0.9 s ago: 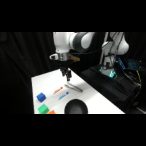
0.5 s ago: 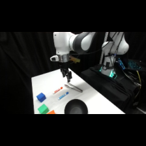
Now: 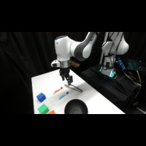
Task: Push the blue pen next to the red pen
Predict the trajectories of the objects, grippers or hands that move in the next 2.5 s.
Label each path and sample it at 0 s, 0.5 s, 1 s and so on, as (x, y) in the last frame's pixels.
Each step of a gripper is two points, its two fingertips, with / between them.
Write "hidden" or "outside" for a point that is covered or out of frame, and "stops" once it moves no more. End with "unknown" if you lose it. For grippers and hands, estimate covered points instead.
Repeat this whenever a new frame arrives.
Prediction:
blue pen: (63, 96) (63, 96) (63, 96) (63, 96) (62, 95) (59, 92)
gripper: (64, 80)/(69, 85) (65, 84)/(72, 88) (66, 89)/(74, 93) (66, 93)/(73, 97) (65, 96)/(71, 100) (61, 93)/(67, 97)

